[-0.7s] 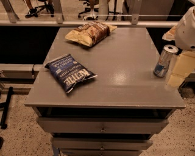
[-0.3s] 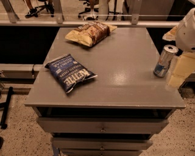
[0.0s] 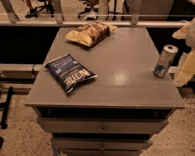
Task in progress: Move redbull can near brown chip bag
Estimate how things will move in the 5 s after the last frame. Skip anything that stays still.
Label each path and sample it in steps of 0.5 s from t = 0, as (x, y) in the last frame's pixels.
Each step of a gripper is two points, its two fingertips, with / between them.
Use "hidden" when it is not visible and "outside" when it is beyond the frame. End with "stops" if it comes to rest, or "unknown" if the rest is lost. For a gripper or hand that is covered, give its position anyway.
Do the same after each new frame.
silver and blue Red Bull can: (165, 61) (165, 61) (165, 61) (165, 61) (165, 61) (165, 61) (165, 60) (174, 47) (171, 41) (156, 36) (135, 32)
robot gripper: (177, 84)/(173, 36) (182, 79)/(183, 32) (184, 76)/(189, 33) (180, 76)/(188, 38) (168, 78)/(179, 46) (157, 73)/(165, 50) (151, 66)/(157, 53) (159, 52)/(165, 41) (156, 46)/(161, 35) (143, 40)/(148, 31) (124, 35)/(129, 27)

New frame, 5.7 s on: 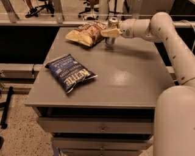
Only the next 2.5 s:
silver and blue Red Bull can: (112, 31) (106, 32) (103, 33) stops
robot gripper: (101, 33)/(106, 27) (96, 34)/(100, 27) (93, 34)/(97, 27) (91, 35)/(96, 25) (97, 35)/(106, 19) (103, 35)/(116, 15)

